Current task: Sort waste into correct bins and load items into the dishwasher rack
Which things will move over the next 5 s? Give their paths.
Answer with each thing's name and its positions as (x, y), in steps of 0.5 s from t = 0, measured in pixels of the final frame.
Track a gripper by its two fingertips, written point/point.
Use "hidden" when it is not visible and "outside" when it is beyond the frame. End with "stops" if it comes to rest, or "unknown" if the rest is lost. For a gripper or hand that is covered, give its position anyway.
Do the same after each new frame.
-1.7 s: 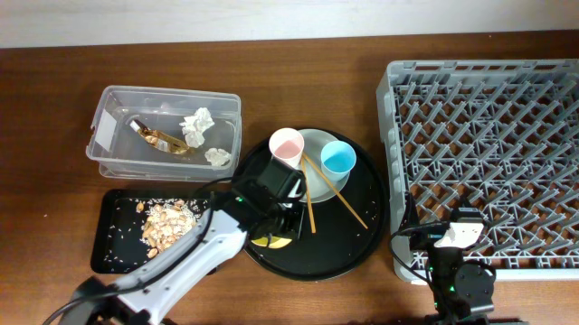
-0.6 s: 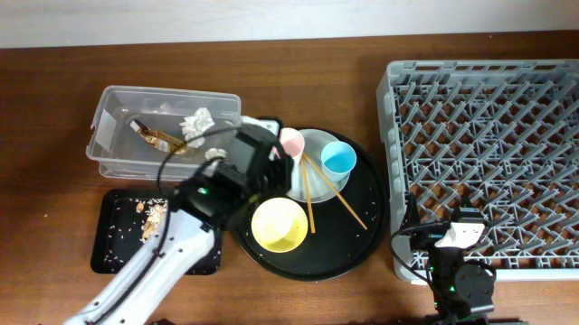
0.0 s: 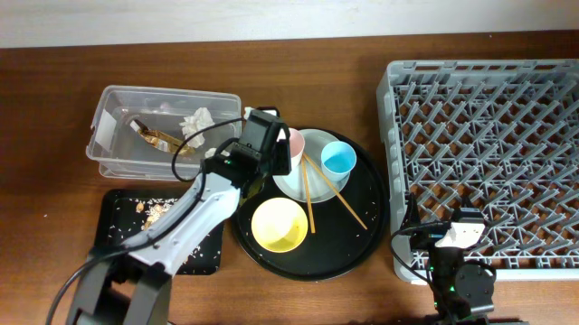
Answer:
pink cup: (287, 148) (286, 149) (286, 150) (288, 149) (290, 149) (293, 153) (298, 165) (300, 171) (322, 192) (341, 208) (354, 215)
robot's left gripper: (265, 150)/(287, 149) (266, 147)/(287, 146) (269, 152)/(278, 152) (269, 155)/(275, 155) (272, 154)/(272, 154) (270, 145)/(270, 145) (277, 158)/(277, 158) (285, 164)/(285, 164) (302, 178)/(302, 178) (327, 194)/(327, 194) (343, 202)/(343, 202)
robot's right gripper: (413, 194)/(460, 196) (413, 194)/(460, 196) (413, 194)/(460, 196) (413, 194)/(460, 196) (413, 194)/(460, 196) (413, 194)/(460, 196) (361, 224)/(393, 203) (348, 257)/(360, 227) (367, 249)/(364, 223) (372, 257)/(366, 225) (375, 248)/(369, 216)

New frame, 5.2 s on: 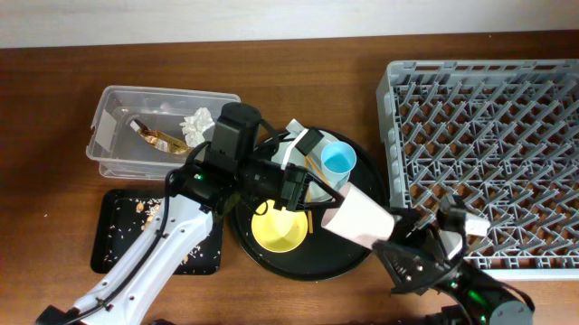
pink cup: (358, 218) (358, 217) (358, 216) (359, 214) (359, 213) (358, 204) (353, 172) (377, 138) (422, 116) (444, 121) (440, 126)
robot's left gripper: (343, 202)/(343, 202) (344, 204)/(344, 204) (344, 202)/(344, 202) (344, 201)/(344, 201) (344, 201)/(344, 201) (325, 167)/(328, 169) (263, 144)/(278, 139) stops
robot's right gripper: (376, 242)/(370, 209) (367, 242)/(362, 215) (363, 242)/(359, 219) (364, 239)/(360, 215) (365, 233)/(362, 216) (365, 222)/(363, 209) (355, 198)/(358, 192) (375, 145)/(393, 148) (413, 127)/(437, 130) (438, 127)/(459, 132) (426, 129)/(459, 137)

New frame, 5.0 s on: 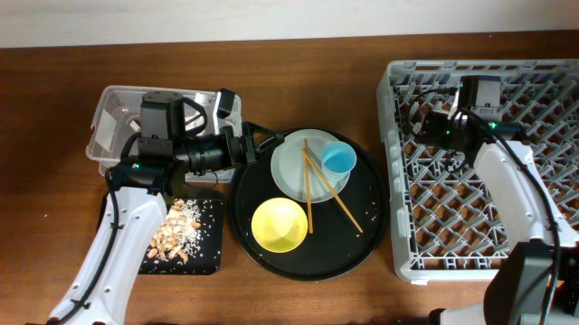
robot's left gripper: (259, 145)/(282, 137) (259, 145)/(282, 137) (259, 145)/(282, 137) (259, 145)/(282, 137) (259, 145)/(282, 137) (259, 145)/(282, 137) (259, 145)/(282, 137) (259, 145)/(282, 137) (255, 138)/(281, 130) (303, 149)/(329, 147) (309, 149)/(332, 147)
robot's right gripper: (426, 129)/(459, 137) (435, 122)/(464, 129) (435, 139)/(435, 139) (432, 138)/(432, 138) (445, 128)/(453, 130) (437, 124)/(463, 131) (441, 119)/(475, 130) (442, 92)/(485, 105) stops

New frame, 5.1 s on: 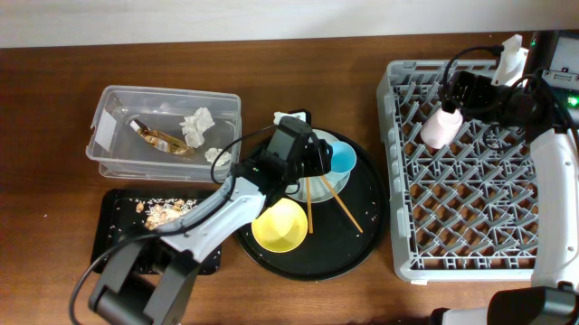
blue cup: (337, 160) (338, 161) (339, 157) (337, 153) (323, 163) (321, 164) (322, 165) (324, 175) (320, 172) (331, 167) (334, 162)
robot's left gripper: (309, 151)/(331, 148) (317, 160)/(327, 159) (319, 165)/(319, 165) (325, 144)/(325, 144) (307, 164)/(307, 164) (306, 156)/(306, 156) (310, 158)/(310, 158) (318, 168)/(318, 168) (316, 166)/(316, 166) (325, 165)/(325, 165) (334, 174)/(336, 179)
robot's right gripper: (441, 92)/(484, 106) (441, 92)/(484, 106) (441, 92)/(484, 106) (441, 92)/(484, 106) (441, 91)/(483, 105) (392, 145)/(407, 154) (342, 186)/(347, 174) (333, 189)/(333, 175) (331, 184)/(331, 173) (343, 170)/(343, 161) (346, 163)/(345, 152)

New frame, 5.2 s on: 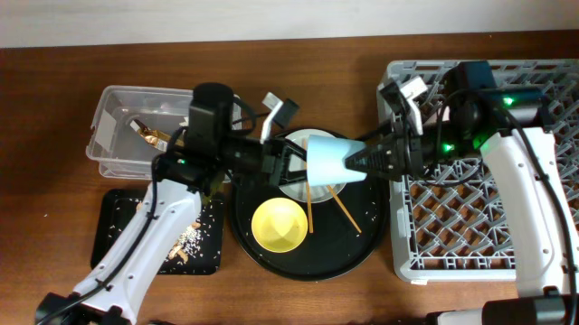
blue cup: (336, 161) (404, 144) (458, 153) (466, 164) (451, 170) (449, 171) (446, 172) stops
robot's left gripper: (324, 166)/(325, 171) (286, 139)/(289, 144) stops
robot's right gripper: (349, 160)/(349, 149) (406, 141)/(414, 139) (469, 150)/(488, 158) (459, 155)/(478, 162) (446, 163)/(468, 170) (444, 162)/(470, 171) (395, 166)/(414, 171) (330, 178)/(350, 168) (324, 184)/(343, 174) (323, 185)/(335, 178) (324, 188)/(332, 184)

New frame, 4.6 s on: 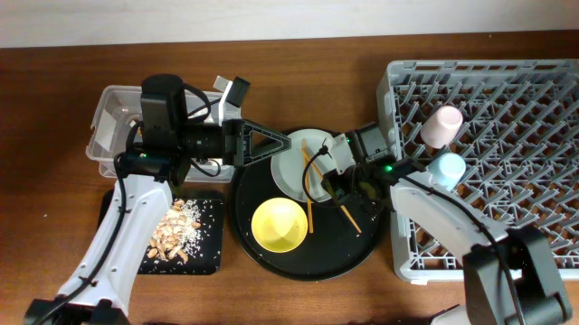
wooden chopstick: (331, 190) (331, 190) (330, 190) (329, 189) (358, 178) (387, 167) (411, 158) (407, 167) (406, 170) hidden (406, 170)
robot's left gripper: (286, 138)/(289, 143) (286, 138)/(289, 143) (286, 138)/(289, 143) (286, 138)/(289, 143) (286, 138)/(289, 143) (286, 138)/(289, 143) (286, 138)/(289, 143) (238, 114)/(241, 118) (107, 115)/(105, 111) stops
robot's right gripper: (323, 186)/(334, 180) (324, 188)/(332, 184) (323, 190)/(331, 185) (323, 185)/(324, 185) (343, 160)/(343, 160) (407, 147)/(407, 147) (407, 153)/(408, 153) (406, 154)/(414, 154) (397, 159)/(412, 160) (333, 152)/(368, 151) (303, 170)/(322, 168)

